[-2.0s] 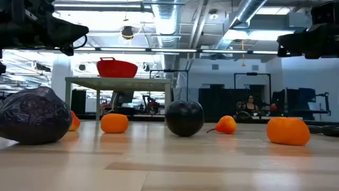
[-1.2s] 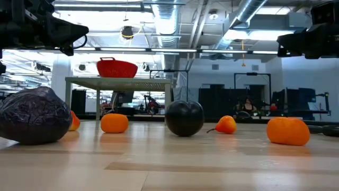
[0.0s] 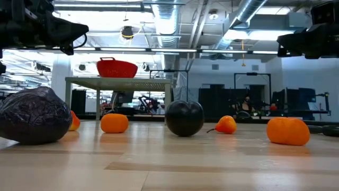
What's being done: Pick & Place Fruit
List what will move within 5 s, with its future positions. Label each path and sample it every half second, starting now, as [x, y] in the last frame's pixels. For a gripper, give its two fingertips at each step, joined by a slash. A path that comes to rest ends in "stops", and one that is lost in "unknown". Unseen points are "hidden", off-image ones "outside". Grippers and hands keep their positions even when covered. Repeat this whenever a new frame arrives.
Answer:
robot's left gripper: [88, 29]/[88, 29] [102, 24]/[102, 24] [117, 54]/[116, 52] [53, 82]/[54, 68] [46, 102]/[53, 97] [52, 116]/[59, 111] [53, 113]/[58, 104] [133, 31]/[127, 2] [147, 0]/outside [149, 3]/outside [150, 6]/outside
robot's right gripper: [277, 41]/[277, 41] [277, 41]/[277, 41] [277, 41]/[277, 41] [277, 41]/[277, 41] [277, 41]/[277, 41] [277, 41]/[277, 41] [278, 40]/[278, 40] outside [218, 9]/[217, 11] [156, 12]/[160, 1] [128, 0]/outside

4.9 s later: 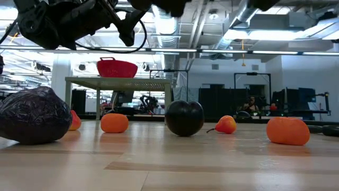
dark round fruit: [140, 0] [141, 0] [143, 5] [144, 28] [145, 51] [145, 63] [143, 57] [138, 50] [126, 36] [125, 44] [123, 58]
robot's left gripper: [150, 6]/outside [150, 6]/outside [151, 15]/outside [143, 51]/[143, 36] [144, 68]/[151, 51] [145, 67]/[151, 50] [147, 62]/[152, 48] [148, 62]/[152, 46] [135, 44]/[139, 27] [125, 53]/[130, 40] [124, 69]/[132, 61]
robot's right gripper: outside [130, 0]/outside [135, 16]/[143, 2] [165, 65]/[170, 61] [143, 75]/[149, 66] [134, 63]/[142, 54] [133, 58]/[142, 50] [137, 60]/[147, 52] [171, 84]/[180, 73] [154, 75]/[165, 66] [154, 75]/[165, 66]

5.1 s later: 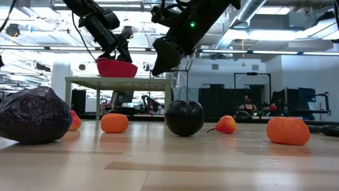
dark wrinkled avocado: [33, 116] [33, 116] [33, 116] [33, 116] [33, 116] [33, 116] [33, 115] [55, 92] [109, 33] [138, 6] [144, 0]
robot's left gripper: [122, 69]/[131, 62] [118, 70]/[128, 65] [117, 58]/[125, 54] [116, 23]/[118, 14] [106, 50]/[99, 41] [51, 60]/[12, 37] [72, 98]/[5, 78] [70, 128]/[10, 128] [123, 47]/[110, 16] [150, 24]/outside [151, 16]/outside
robot's right gripper: [154, 75]/[164, 66] [153, 73]/[163, 65] [154, 73]/[165, 65] [190, 82]/[192, 71] [186, 64]/[193, 66] [178, 55]/[187, 59] [177, 50]/[185, 55] [178, 48]/[186, 53] [184, 31]/[185, 35] [148, 9]/[156, 2] [135, 7]/outside

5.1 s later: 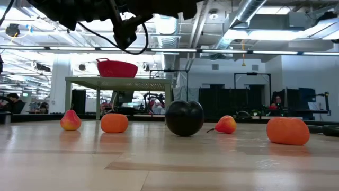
dark wrinkled avocado: [145, 0] [148, 9] [157, 24] [155, 23] [150, 27] [149, 19] [150, 19] [150, 19] [149, 19] [131, 8] [117, 16]
robot's left gripper: [151, 16]/outside [152, 17]/outside outside [147, 8]/[133, 5] [149, 9]/[139, 8] [158, 25]/[150, 30] [158, 12]/[151, 14] [158, 17]/[152, 21] [158, 16]/[152, 20] [141, 3]/[142, 0] [110, 3]/[121, 2]
robot's right gripper: [134, 5]/outside [139, 13]/[140, 12] [166, 24]/[158, 46] [149, 11]/[143, 35] [149, 11]/[141, 37] [147, 4]/[139, 31] [145, 7]/[139, 33] [145, 7]/[139, 34] [149, 2]/[140, 37] [162, 28]/[159, 60] [133, 21]/[140, 52]

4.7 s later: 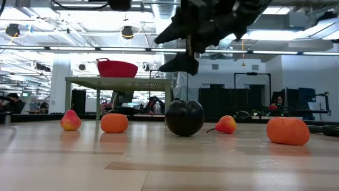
dark wrinkled avocado: [120, 1] [115, 25] hidden hidden hidden hidden hidden hidden hidden hidden hidden
glossy black plum: [184, 118] [184, 118] [184, 118] [184, 118] [184, 118] [184, 118] [184, 118] [185, 118] [177, 78] [154, 51] [127, 51]
robot's left gripper: outside [114, 27]/[125, 26] [113, 59]/[124, 59] [108, 65]/[122, 66] [108, 45]/[122, 44] [131, 24]/[134, 16] [134, 62]/[121, 53] [131, 66]/[120, 52] [112, 54]/[104, 40] [93, 60]/[94, 50] [95, 60]/[95, 49]
robot's right gripper: [154, 44]/[159, 70] [132, 15]/[138, 47] [132, 13]/[138, 46] [132, 12]/[137, 45] [132, 15]/[138, 47] [184, 66]/[185, 80] [215, 95]/[195, 98] [184, 125]/[173, 118] [186, 104]/[178, 103] [137, 9]/[141, 16] [120, 49]/[126, 54]

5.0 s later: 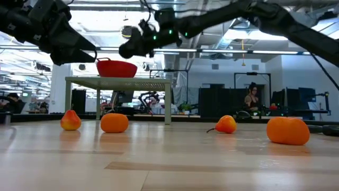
glossy black plum: [127, 51] [133, 42] [140, 33] [144, 23] [144, 14] [142, 11] [141, 8] [139, 10] [133, 24] [136, 24] [128, 23]
robot's left gripper: [95, 60]/[95, 49] [96, 58]/[96, 47] [97, 45]/[95, 32] outside [142, 0]/[135, 12] [146, 5]/[142, 19] [147, 2]/[143, 13] [147, 3]/[143, 12] [139, 21]/[139, 30] [141, 22]/[140, 30] [141, 20]/[141, 28]
robot's right gripper: [120, 49]/[126, 54] [116, 52]/[122, 58] [124, 34]/[127, 40] [155, 11]/[142, 27] [148, 6]/[136, 22] outside/[133, 15] outside/[130, 13] [149, 3]/[134, 23] [168, 52]/[157, 67] [162, 46]/[154, 56] [183, 50]/[174, 62]

